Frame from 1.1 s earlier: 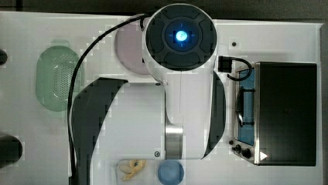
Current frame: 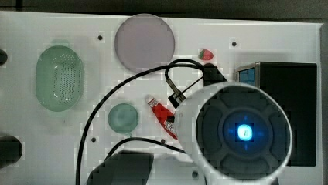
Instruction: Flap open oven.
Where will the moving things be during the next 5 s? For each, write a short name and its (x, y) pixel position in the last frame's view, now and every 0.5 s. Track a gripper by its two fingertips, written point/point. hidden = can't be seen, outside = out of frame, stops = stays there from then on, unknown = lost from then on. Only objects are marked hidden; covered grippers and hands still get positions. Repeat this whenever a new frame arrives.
blue oven door with black handle: (247, 106) (247, 106) (247, 106) (247, 106) (247, 106) (247, 106) (246, 106) (239, 106) (224, 105) (217, 105) (217, 105)
gripper: (194, 125)/(186, 114) (214, 122)/(205, 114) (254, 112)/(244, 108) (260, 110)/(252, 109) (257, 113)/(248, 112) (254, 112)/(246, 111) (248, 109)/(239, 109) (232, 106)/(225, 106) (211, 103)/(204, 104) (197, 106)/(191, 107) (193, 101)/(186, 99)

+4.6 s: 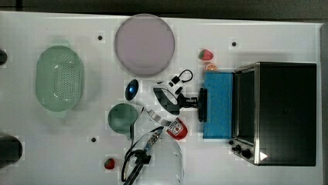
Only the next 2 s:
gripper: (197, 105)/(191, 106) (188, 96)/(181, 93) (178, 87)/(171, 81) (184, 112)/(177, 103) (182, 117)/(175, 108)

